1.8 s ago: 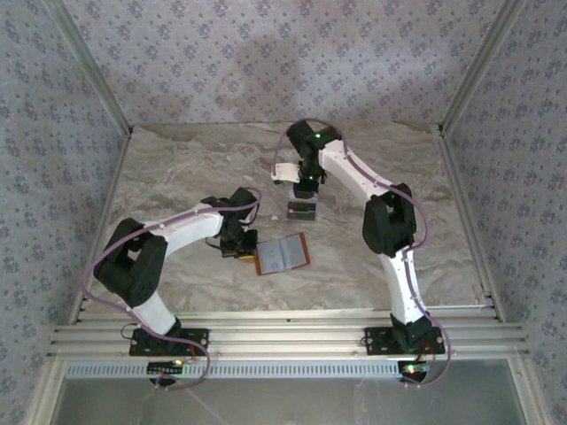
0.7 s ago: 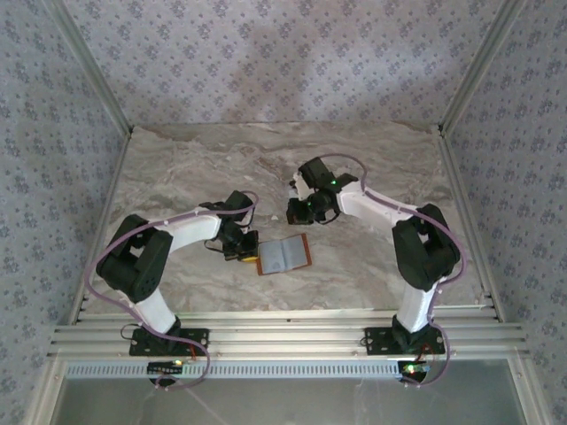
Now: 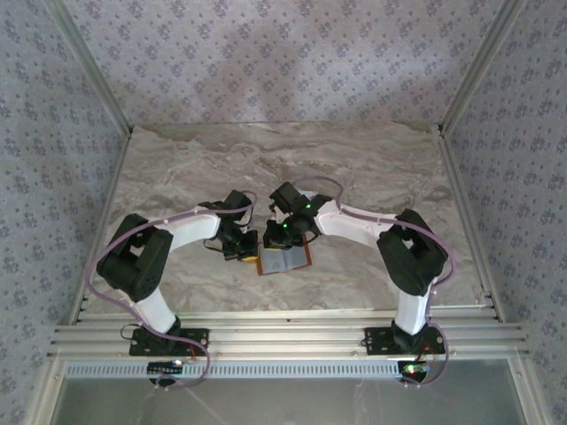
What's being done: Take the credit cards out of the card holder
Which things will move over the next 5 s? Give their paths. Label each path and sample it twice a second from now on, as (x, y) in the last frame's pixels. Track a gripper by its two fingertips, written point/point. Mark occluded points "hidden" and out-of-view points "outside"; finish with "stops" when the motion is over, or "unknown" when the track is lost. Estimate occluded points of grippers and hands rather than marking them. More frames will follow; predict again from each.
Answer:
robot's left gripper: (254, 258)/(255, 257) (255, 257)/(255, 257) (255, 257)/(256, 257) (255, 257)/(256, 257) (255, 257)/(256, 257) (255, 257)/(256, 257) (255, 257)/(256, 257) (266, 250)/(266, 250) (267, 257)/(268, 257) stops
robot's right gripper: (267, 247)/(269, 247) (265, 255)/(267, 255) (265, 257)/(269, 258) (268, 257)/(276, 257) (279, 256)/(288, 256) (291, 253)/(302, 252) (299, 253)/(310, 252) (303, 251)/(311, 251) (283, 247)/(289, 248) (275, 249)/(281, 250) (278, 252)/(283, 253)

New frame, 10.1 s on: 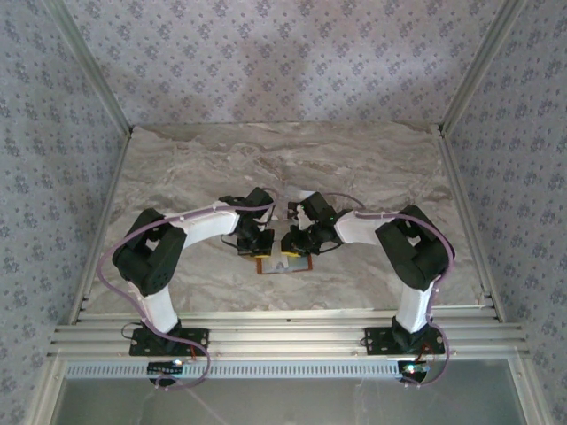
white credit card: (278, 254) (281, 252) (293, 245) (305, 225) (311, 199) (308, 197) stops
robot's left gripper: (266, 256)/(266, 256) (265, 255)/(266, 255) (264, 255)/(265, 255) (261, 251)/(263, 250) (254, 250)/(256, 249) (240, 247)/(242, 246) (239, 248)/(241, 247) (239, 248)/(241, 247) (239, 248)/(241, 247) (239, 248)/(241, 247) (248, 246)/(249, 246)
robot's right gripper: (282, 252)/(284, 253) (286, 249)/(287, 249) (296, 242)/(297, 242) (310, 226)/(310, 226) (313, 191)/(313, 191) (309, 185)/(309, 185) (301, 187)/(301, 187) (302, 194)/(302, 194) (302, 200)/(302, 196) (301, 184)/(301, 177) (300, 179)/(303, 175)

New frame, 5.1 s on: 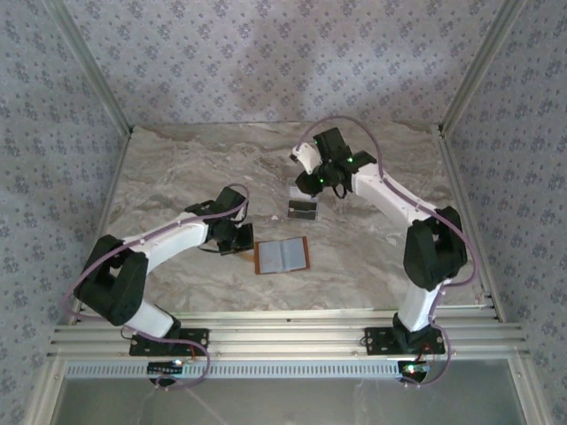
robot's left gripper: (250, 247)/(251, 247) (258, 253)/(258, 253) (256, 257)/(257, 257) (256, 257)/(257, 257) (256, 257)/(256, 257) (256, 257)/(256, 257) (255, 258)/(255, 257) (258, 254)/(259, 254) (264, 257)/(265, 257) stops
robot's right gripper: (299, 184)/(302, 181) (286, 224)/(288, 224) (268, 244)/(272, 245) (261, 252)/(266, 253) (267, 251)/(274, 252) (280, 252)/(293, 252) (291, 251)/(305, 250) (297, 248)/(309, 247) (283, 250)/(290, 251) (272, 249)/(277, 250) (273, 251)/(278, 252)

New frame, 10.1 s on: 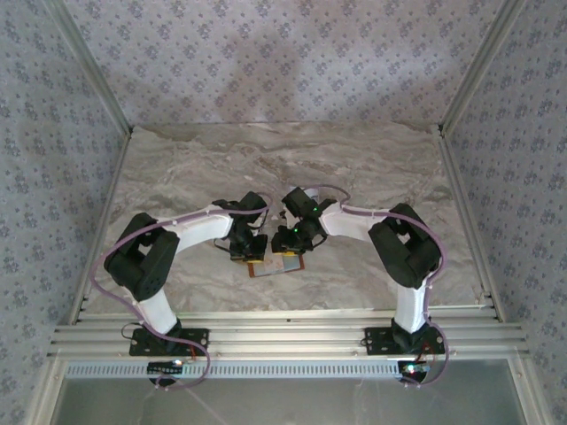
pink credit card: (273, 257) (272, 256) (272, 255) (274, 252) (291, 245) (303, 231) (308, 205) (311, 190) (307, 183) stops
robot's left gripper: (258, 260)/(259, 260) (258, 260)/(259, 260) (258, 261)/(259, 260) (258, 260)/(259, 260) (261, 255)/(262, 255) (251, 251)/(252, 251) (241, 260)/(242, 260) stops
robot's right gripper: (275, 252)/(283, 253) (273, 252)/(280, 253) (273, 254)/(277, 255) (279, 247)/(279, 247) (296, 239)/(296, 239) (305, 226)/(305, 226) (310, 202)/(310, 202) (311, 187)/(311, 187) (307, 177)/(307, 177) (307, 180)/(307, 180) (305, 182)/(306, 176)

